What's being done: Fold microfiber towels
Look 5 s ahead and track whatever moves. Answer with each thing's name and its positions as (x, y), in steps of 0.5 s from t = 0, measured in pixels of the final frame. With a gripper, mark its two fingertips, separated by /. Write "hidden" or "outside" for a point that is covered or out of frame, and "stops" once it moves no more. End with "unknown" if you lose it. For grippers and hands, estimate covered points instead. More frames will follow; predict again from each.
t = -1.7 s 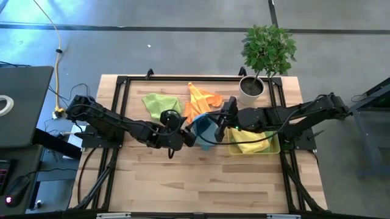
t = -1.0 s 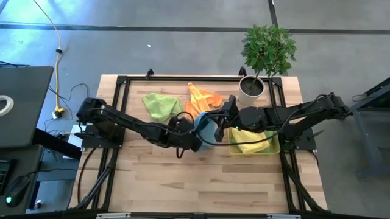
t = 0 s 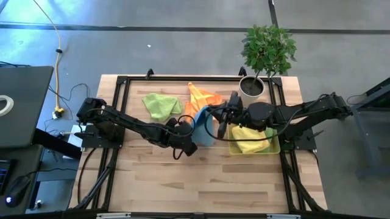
blue microfiber towel: (203, 128) (202, 129) (201, 130) (199, 123) (196, 117) (194, 111) (192, 111) (186, 140) (184, 158) (183, 155) (183, 152)
robot's left gripper: (190, 133)/(192, 135) (191, 134)/(192, 135) (189, 142)/(189, 142) (162, 117)/(162, 117) (159, 104)/(159, 104) (150, 77)/(150, 77) (155, 114)/(155, 114) (156, 157)/(156, 157) (151, 181)/(151, 181) (154, 154)/(154, 154) (155, 146)/(155, 146)
robot's right gripper: (205, 107)/(205, 107) (205, 105)/(205, 105) (206, 120)/(206, 120) (215, 113)/(215, 113) (214, 111)/(214, 111) (214, 89)/(214, 89) (213, 122)/(213, 122) (211, 163)/(211, 163) (213, 176)/(213, 176) (210, 156)/(210, 156) (212, 146)/(212, 146)

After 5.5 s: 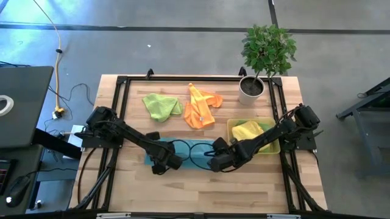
blue microfiber towel: (183, 153) (183, 153) (184, 153) (184, 152) (184, 152) (182, 154) (183, 160) (190, 163) stops
robot's left gripper: (154, 151)/(154, 151) (160, 145)/(160, 145) (161, 142)/(161, 143) (162, 140)/(163, 142) (160, 144)/(161, 146) (151, 150)/(151, 153) (156, 179)/(157, 181) (167, 181)/(167, 183) (172, 176)/(173, 178) (173, 171)/(173, 173) (173, 169)/(174, 171)
robot's right gripper: (216, 153)/(216, 153) (217, 148)/(217, 148) (219, 146)/(219, 146) (218, 145)/(222, 143) (212, 150)/(216, 147) (213, 152)/(217, 149) (212, 148)/(215, 144) (211, 140)/(216, 135) (214, 137)/(218, 131) (207, 134)/(211, 128) (203, 132)/(206, 126)

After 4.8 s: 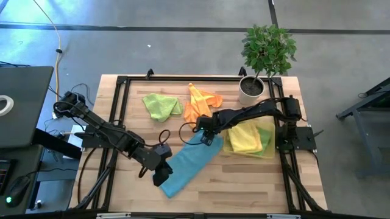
blue microfiber towel: (190, 163) (190, 163) (189, 163) (189, 163) (190, 161) (187, 164) (181, 168) (175, 174) (172, 176) stops
orange microfiber towel: (200, 107) (200, 107) (200, 107) (200, 107) (201, 108) (201, 115) (199, 123) (195, 131) stops
robot's left gripper: (172, 170)/(173, 172) (173, 169)/(173, 171) (171, 172)/(172, 174) (172, 171)/(172, 173) (173, 171)/(174, 173) (171, 186)/(169, 188) (141, 174)/(138, 176) (132, 171)/(129, 173) stops
robot's right gripper: (207, 134)/(211, 128) (212, 135)/(215, 129) (210, 139)/(212, 134) (210, 136)/(210, 136) (214, 131)/(214, 131) (203, 147)/(203, 147) (185, 155)/(185, 155) (173, 176)/(173, 176) (169, 182)/(169, 182) (166, 185)/(166, 185) (166, 190)/(168, 188)

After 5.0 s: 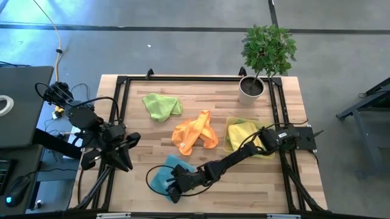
blue microfiber towel: (172, 178) (172, 179) (172, 180) (172, 180) (171, 180) (179, 177) (193, 166) (209, 152) (225, 138) (236, 136) (246, 137)
robot's left gripper: (132, 170)/(129, 171) (132, 170)/(129, 172) (132, 170)/(129, 172) (133, 170)/(130, 172) (133, 170)/(130, 172) (133, 170)/(130, 172) (140, 163)/(137, 166) (141, 161)/(139, 163) (143, 158)/(141, 161) (148, 150)/(147, 153) (150, 147)/(148, 150)
robot's right gripper: (166, 190)/(168, 188) (169, 181)/(172, 177) (177, 164)/(181, 160) (180, 164)/(183, 160) (178, 168)/(181, 164) (184, 165)/(184, 165) (207, 141)/(207, 141) (209, 131)/(209, 131) (239, 128)/(239, 128) (257, 138)/(257, 138) (261, 138)/(263, 137)

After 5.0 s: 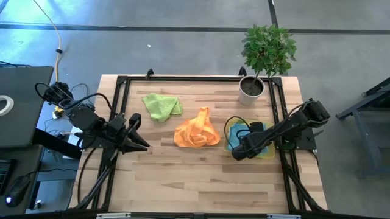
orange microfiber towel: (197, 131) (197, 131) (197, 131) (197, 131) (197, 131) (197, 131) (199, 131) (203, 145) (194, 157) (186, 169) (178, 178)
robot's left gripper: (150, 147)/(148, 150) (153, 140)/(152, 143) (178, 144)/(178, 146) (193, 146)/(194, 150) (199, 147)/(199, 152) (198, 143)/(199, 147) (199, 151)/(199, 152) (198, 146)/(198, 146) (191, 140)/(191, 140) (172, 169)/(172, 169) (177, 161)/(177, 161)
robot's right gripper: (261, 138)/(263, 137) (262, 143)/(269, 142) (232, 144)/(237, 141) (222, 155)/(224, 150) (222, 150)/(225, 145) (225, 144)/(228, 139) (226, 141)/(228, 136) (216, 142)/(218, 137) (210, 151)/(210, 145) (208, 152)/(208, 146) (208, 148)/(209, 143)

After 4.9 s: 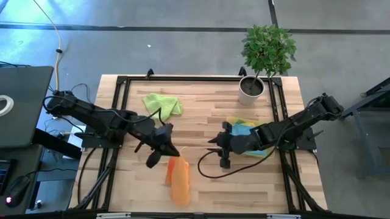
orange microfiber towel: (179, 178) (176, 177) (173, 177) (172, 178) (175, 176) (179, 171) (184, 167) (188, 164) (193, 162) (197, 160) (200, 162)
robot's left gripper: (179, 156)/(179, 156) (163, 171)/(163, 171) (162, 164)/(162, 166) (163, 166)/(162, 167) (164, 166)/(164, 167) (164, 166)/(164, 167) (168, 160)/(168, 162) (186, 147)/(186, 152) (197, 152)/(197, 157) (203, 156)/(202, 162) (208, 153)/(206, 159)
robot's right gripper: (207, 149)/(208, 143) (209, 148)/(209, 142) (198, 156)/(199, 151) (184, 171)/(184, 166) (181, 171)/(181, 166) (184, 167)/(185, 166) (191, 159)/(191, 159) (198, 155)/(198, 155) (202, 158)/(202, 158) (204, 155)/(204, 155) (212, 155)/(212, 155)

